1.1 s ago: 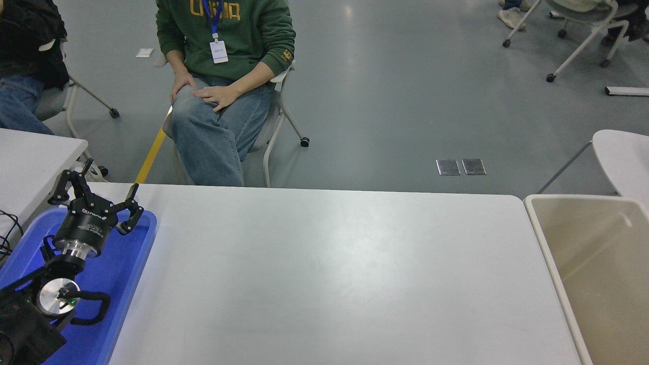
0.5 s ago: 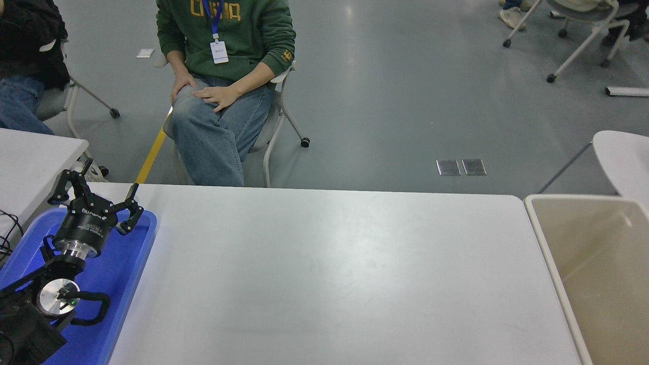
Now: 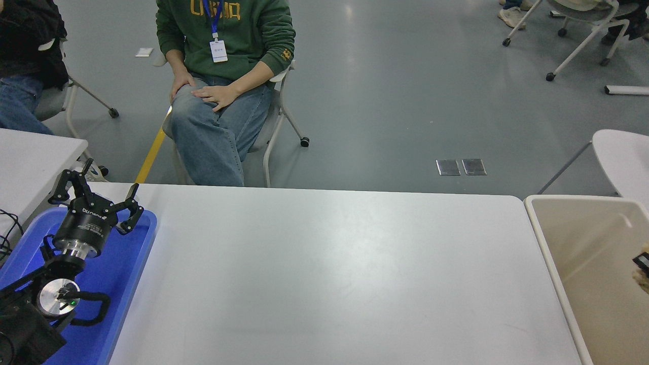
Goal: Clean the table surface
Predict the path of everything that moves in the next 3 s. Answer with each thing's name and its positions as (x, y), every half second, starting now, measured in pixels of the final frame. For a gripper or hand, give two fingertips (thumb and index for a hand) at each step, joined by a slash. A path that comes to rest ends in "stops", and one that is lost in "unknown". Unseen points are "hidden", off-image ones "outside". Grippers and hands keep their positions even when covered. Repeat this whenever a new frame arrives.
crumpled brown paper: (648, 269) (629, 275) hidden hidden hidden hidden hidden
left hand: (195, 86)/(172, 101) (195, 86)/(172, 101) (195, 86)/(172, 101) (194, 88)/(171, 101) (192, 90)/(168, 99) (174, 93)/(151, 105) (149, 126)/(128, 132)
right hand: (203, 87)/(192, 93) (203, 87)/(191, 93) (203, 87)/(191, 93) (199, 90)/(192, 98) (194, 94)/(195, 106) (204, 113)/(201, 128) (188, 134)/(189, 152)
robot's right gripper: outside (611, 269)/(627, 289) (604, 263)/(631, 300) (602, 246)/(625, 283) (578, 195)/(582, 232) (512, 149)/(499, 186) (470, 150)/(447, 182)

